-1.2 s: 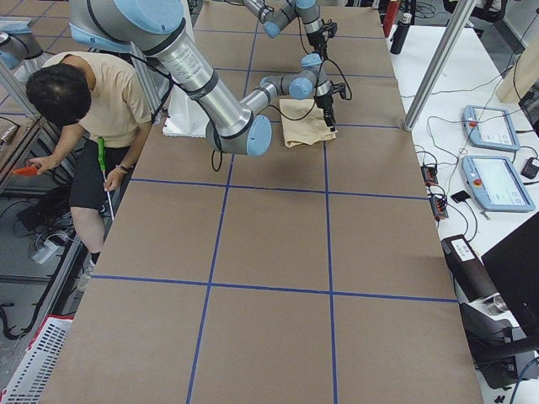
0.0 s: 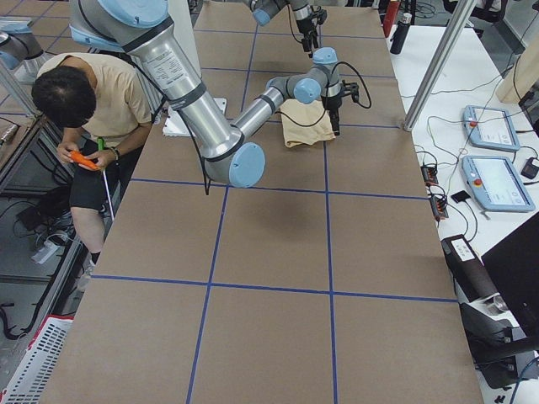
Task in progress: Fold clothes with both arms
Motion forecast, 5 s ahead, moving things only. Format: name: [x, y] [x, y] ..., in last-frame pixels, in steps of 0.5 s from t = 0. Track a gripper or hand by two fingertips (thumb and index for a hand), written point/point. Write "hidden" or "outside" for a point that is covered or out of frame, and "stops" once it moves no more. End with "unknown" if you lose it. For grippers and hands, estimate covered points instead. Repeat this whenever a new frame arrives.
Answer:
orange tool: [83, 160] [86, 156] [85, 156] hidden hidden hidden hidden hidden [65, 221] stops
hand on the left: [77, 152]/[69, 161] [81, 148]/[71, 157] [82, 147]/[75, 156] [65, 174]/[55, 179] [62, 186]/[52, 191] [66, 191]/[56, 196] [70, 195]/[61, 202] [71, 197]/[62, 203] [72, 195]/[64, 202] [68, 167]/[61, 172] [64, 139]/[59, 143]
hand on the right: [86, 157]/[94, 167] [87, 154]/[95, 164] [89, 155]/[96, 164] [93, 169]/[98, 176] [95, 174]/[99, 180] [97, 175]/[101, 180] [99, 175]/[102, 181] stops
robot's left gripper: [317, 50]/[312, 59] [311, 23]/[304, 33] outside outside outside outside outside outside/[284, 2] outside/[289, 1] outside outside
robot's right gripper: [336, 121]/[337, 135] [320, 155]/[326, 171] [291, 206]/[297, 228] [260, 252]/[260, 280] [255, 258]/[253, 288] [255, 252]/[252, 282] [253, 255]/[250, 285] stops

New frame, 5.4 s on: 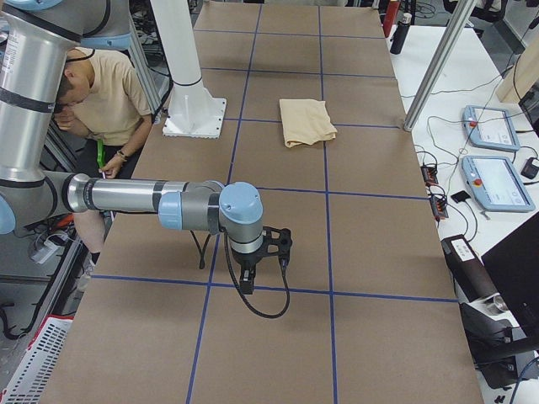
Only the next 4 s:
green-handled reacher stick: [105, 185] [107, 185] [104, 191] [99, 198] [94, 207] [88, 216] [84, 221] [81, 226] [77, 231]
hand on the left: [61, 114]/[56, 117] [87, 151]/[84, 160] [95, 148]/[89, 161] [98, 145]/[91, 159] [95, 148]/[87, 160] [92, 152]/[84, 161] stops
hand on the right: [100, 171]/[105, 178] [97, 172]/[105, 179] [92, 169]/[101, 178] [87, 166]/[96, 177] [84, 165]/[92, 176] [81, 165]/[87, 176] stops

